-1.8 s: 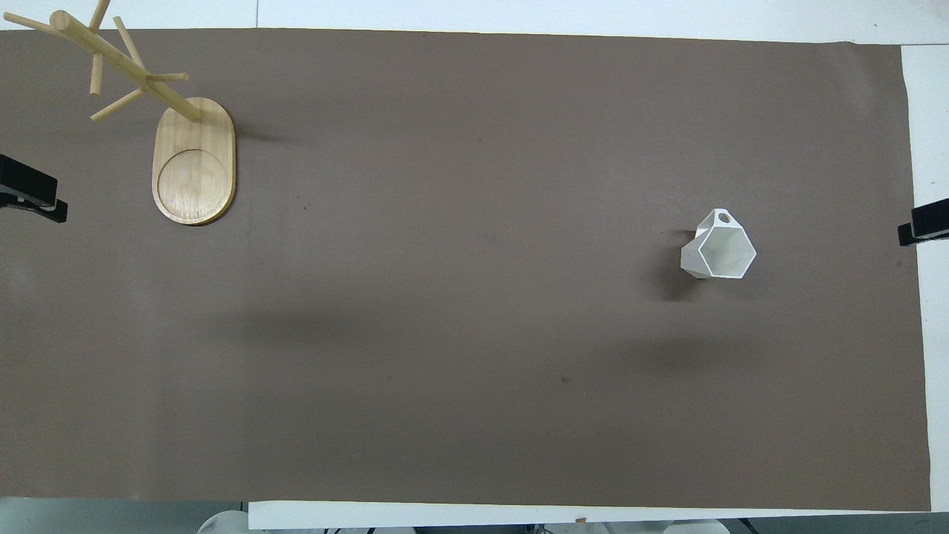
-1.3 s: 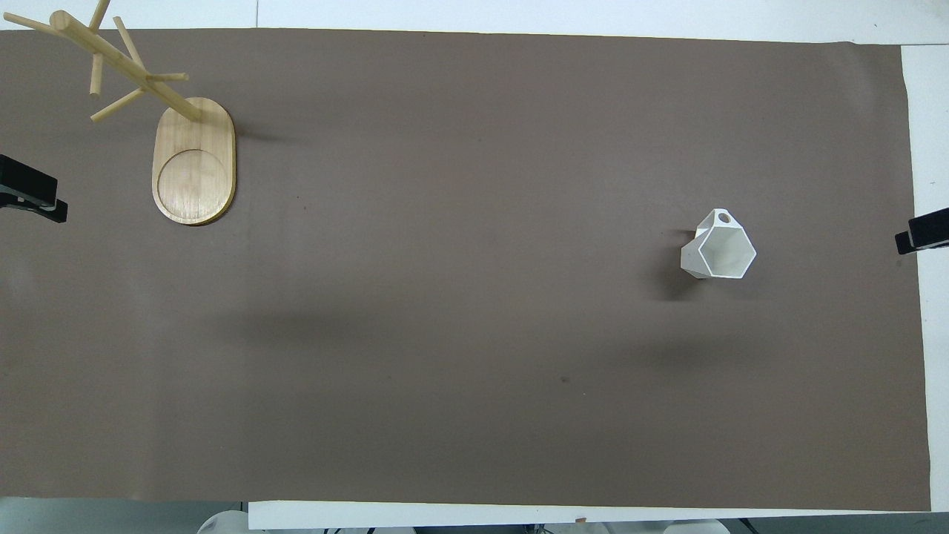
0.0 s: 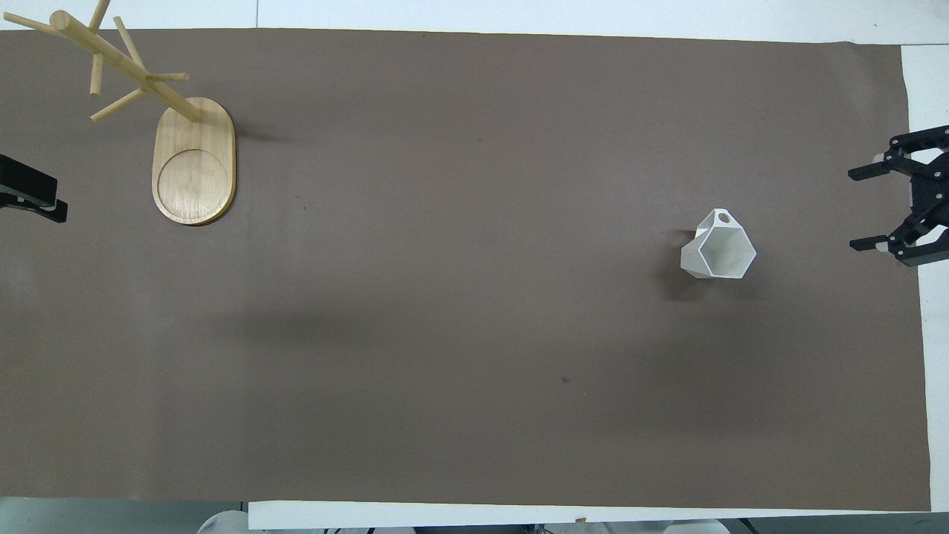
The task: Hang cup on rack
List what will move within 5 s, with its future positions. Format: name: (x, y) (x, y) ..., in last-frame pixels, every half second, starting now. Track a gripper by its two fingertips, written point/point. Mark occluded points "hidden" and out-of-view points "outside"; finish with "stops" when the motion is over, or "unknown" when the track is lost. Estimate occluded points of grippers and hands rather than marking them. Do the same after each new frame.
white faceted cup: (719, 246) (719, 246) (719, 246) (719, 246) (719, 246) (719, 246) (719, 246) (716, 246) (680, 230) (580, 208) (456, 205)
robot's left gripper: (53, 213)/outside (53, 213)/outside (53, 213)/outside (53, 213)/outside (53, 213)/outside (53, 213)/outside (53, 213)/outside (57, 212)/outside (56, 199)/outside (209, 181)/(127, 197) (353, 208)/(279, 233)
robot's right gripper: (852, 177)/(853, 242) (797, 185)/(801, 246) (778, 215)/(783, 271) (752, 229)/(756, 284) (733, 229)/(737, 283) (723, 231)/(728, 284) (710, 233)/(717, 286) (695, 233)/(701, 282) (664, 223)/(671, 267) (533, 186)/(538, 233) (447, 196)/(449, 244)

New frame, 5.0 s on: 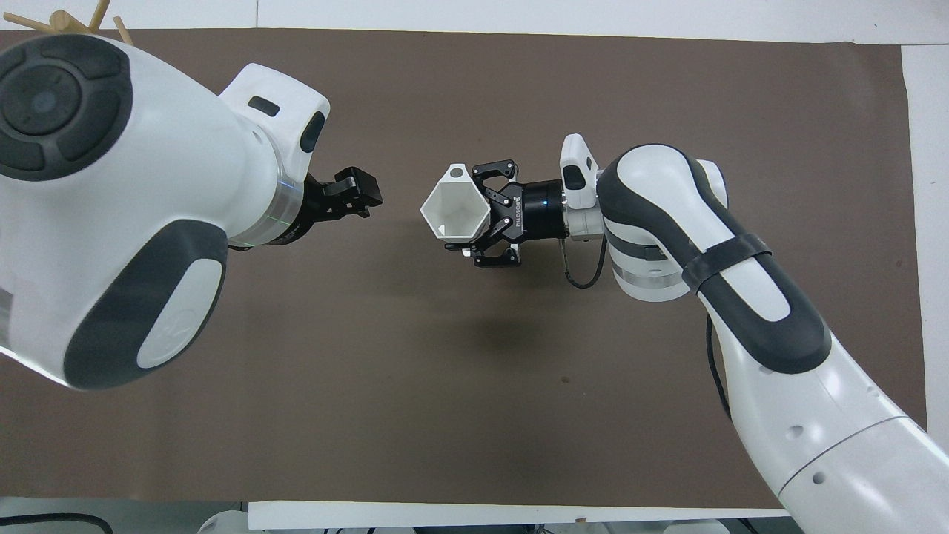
white faceted cup: (455, 205) (427, 210) (428, 209) (422, 202) (381, 179) (343, 121) (296, 153) (259, 141) (232, 109) (218, 102) (201, 104)
robot's left gripper: (354, 208)/(279, 233) (407, 223)/(342, 248) (410, 217)/(381, 231) (397, 218)/(394, 220) (349, 191)/(346, 193) (312, 132)/(310, 134) (278, 172)/(276, 174) (233, 168)/(232, 170) (211, 125)/(210, 127) (198, 122)/(197, 124) (176, 125)/(175, 127)
robot's right gripper: (447, 196)/(448, 244) (413, 200)/(412, 250) (415, 199)/(413, 249) (417, 195)/(414, 245) (455, 164)/(448, 230) (658, 149)/(651, 208) (786, 133)/(760, 186) (923, 158)/(864, 190) outside/(944, 225) outside/(936, 248) outside/(925, 257)

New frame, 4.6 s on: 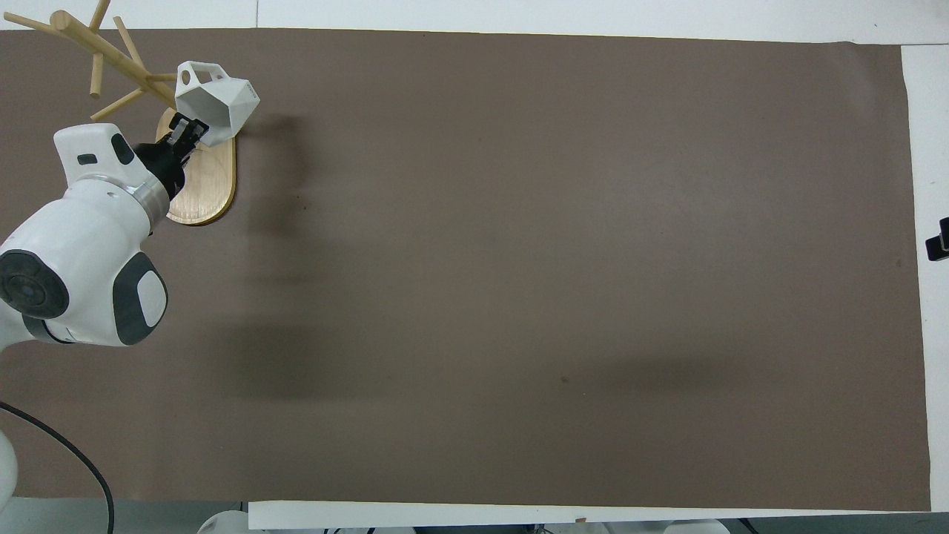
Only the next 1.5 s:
white faceted cup: (216, 102) (197, 105) (190, 104) (186, 105)
robot's left gripper: (196, 123)/(195, 125) (174, 126)/(173, 129) (167, 89)/(151, 130) (134, 109)/(102, 165)

